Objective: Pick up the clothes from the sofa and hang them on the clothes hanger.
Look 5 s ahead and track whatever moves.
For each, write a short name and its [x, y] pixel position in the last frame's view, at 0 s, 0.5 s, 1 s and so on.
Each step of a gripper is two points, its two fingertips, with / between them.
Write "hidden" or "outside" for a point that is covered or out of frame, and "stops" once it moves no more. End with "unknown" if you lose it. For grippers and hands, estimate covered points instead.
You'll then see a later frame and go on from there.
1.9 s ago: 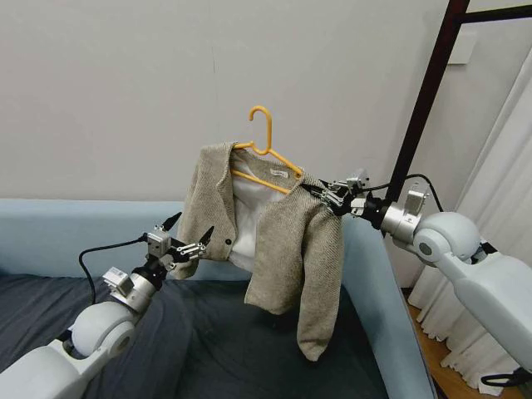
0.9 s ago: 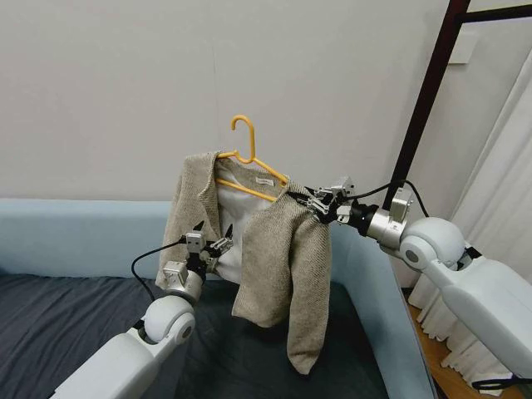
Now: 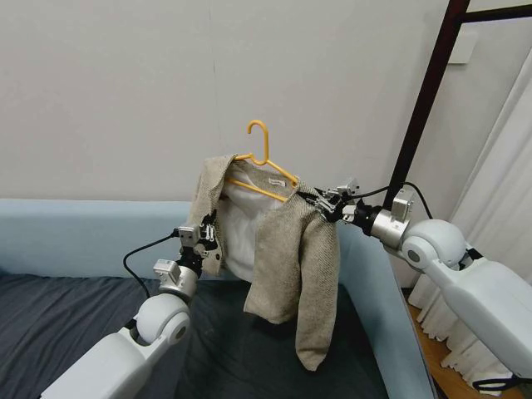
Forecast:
beige knit jacket: [271, 247] [274, 236] [262, 240] [265, 226] [267, 226] [296, 230] [352, 225] [385, 200] [418, 175] [448, 159] [462, 176]
yellow plastic hanger: [262, 174] [258, 171] [261, 162] [265, 156] [267, 151] [303, 145] [344, 136] [394, 111] [443, 86] [486, 68] [502, 77]
robot's left gripper: [214, 212]/[214, 212] [227, 200]/[227, 200] [242, 216]/[243, 217] [241, 217]/[241, 217] [222, 214]/[231, 215] [195, 224]/[221, 227] [180, 237]/[213, 241] [176, 237]/[209, 240] [174, 238]/[207, 241] [174, 240]/[207, 242] [176, 242]/[209, 244]
robot's right gripper: [302, 189]/[300, 191] [299, 187]/[297, 189] [300, 177]/[298, 178] [304, 173]/[302, 174] [305, 172]/[302, 173] [337, 166]/[334, 167] [382, 152]/[378, 153] [471, 98]/[466, 99] [513, 90]/[507, 91] [511, 90]/[505, 92] [525, 100]/[519, 101]

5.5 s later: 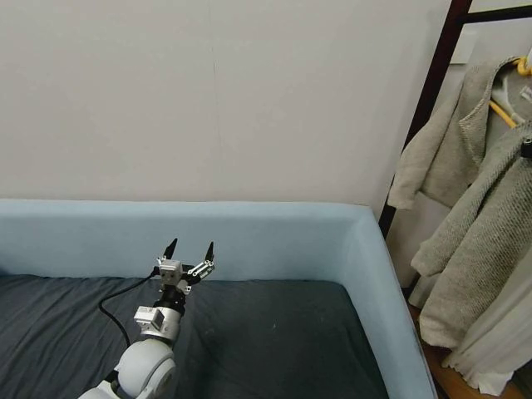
beige knit jacket: [476, 194] [483, 185] [458, 169] [446, 155] [448, 154] [450, 153] [452, 155] [451, 155] [451, 156] [448, 156] [445, 164]
yellow plastic hanger: [518, 86] [519, 87] [492, 75] [483, 64] [486, 61] [488, 59] [490, 58] [491, 57] [487, 55] [486, 55] [482, 57]
robot's left gripper: [177, 240]/[210, 243] [177, 241]/[210, 244] [180, 244]/[211, 246] [180, 247]/[212, 250] [179, 249]/[211, 251] [180, 249]/[212, 251] [179, 250]/[211, 252] stops
robot's right gripper: outside outside [504, 117]/[499, 118] [498, 94]/[493, 95] [500, 91]/[495, 93] [502, 82]/[497, 83] [499, 89]/[494, 90] [500, 85]/[495, 86] [506, 79]/[489, 84] [515, 75]/[486, 84] [525, 67]/[472, 82]

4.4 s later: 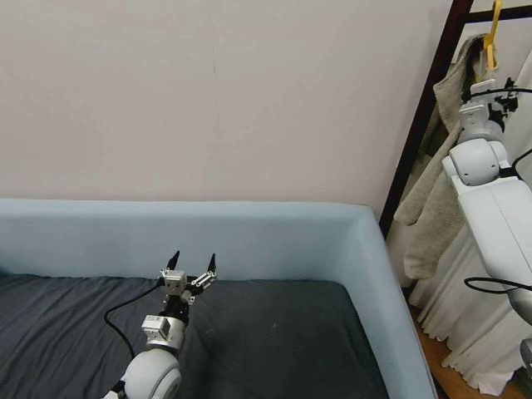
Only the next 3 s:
beige knit jacket: [448, 155] [446, 163] [440, 166] [439, 156] [438, 149] [439, 145] [440, 141]
yellow plastic hanger: [487, 55] [483, 56] [478, 60] [474, 62] [473, 63] stops
robot's left gripper: [180, 253]/[212, 255] [180, 253]/[212, 255] [181, 252]/[213, 254] [179, 257]/[212, 257] [161, 280]/[196, 273] [150, 336]/[188, 324] [141, 340]/[180, 327]
robot's right gripper: [512, 78]/[488, 84] [525, 70]/[474, 84] [528, 53]/[472, 68] [435, 86]/[393, 91] [369, 215]/[337, 227] [370, 282]/[337, 291] [411, 280]/[374, 284]

